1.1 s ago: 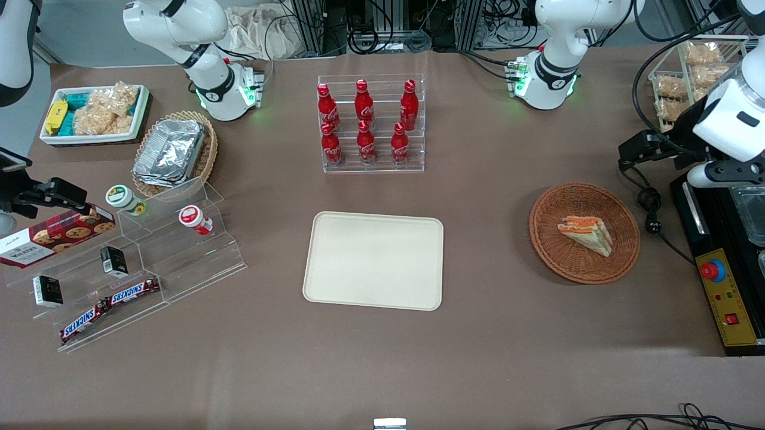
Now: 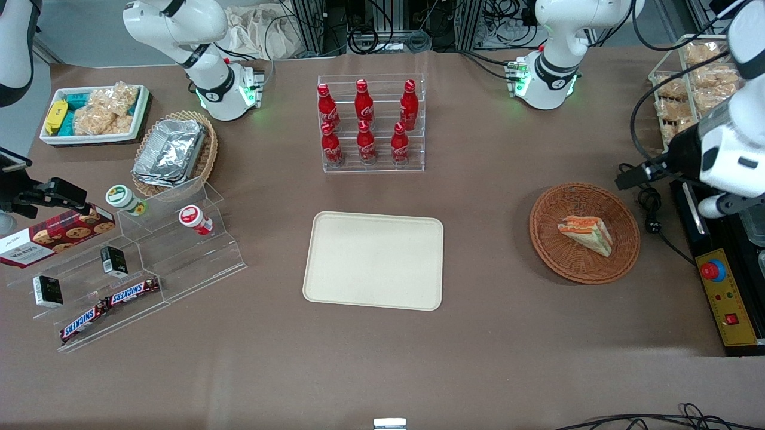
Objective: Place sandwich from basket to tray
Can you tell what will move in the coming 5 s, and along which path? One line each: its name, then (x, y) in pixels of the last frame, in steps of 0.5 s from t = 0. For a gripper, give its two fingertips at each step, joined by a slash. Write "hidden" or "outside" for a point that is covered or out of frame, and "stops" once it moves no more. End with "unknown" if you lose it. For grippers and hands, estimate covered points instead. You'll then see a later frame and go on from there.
wrapped triangular sandwich: (587, 234) (587, 234) (587, 234) (587, 234) (587, 234) (587, 234) (588, 236) (559, 244) (487, 258) (435, 268) (429, 269)
right gripper: (619, 186)/(617, 177) (603, 214)/(606, 201) (588, 241)/(595, 225) (582, 254)/(591, 237) (589, 247)/(599, 231) (580, 246)/(591, 231) (583, 245)/(594, 231) (555, 247)/(566, 237) (482, 254)/(496, 251) (431, 257)/(446, 260) (432, 254)/(446, 258)

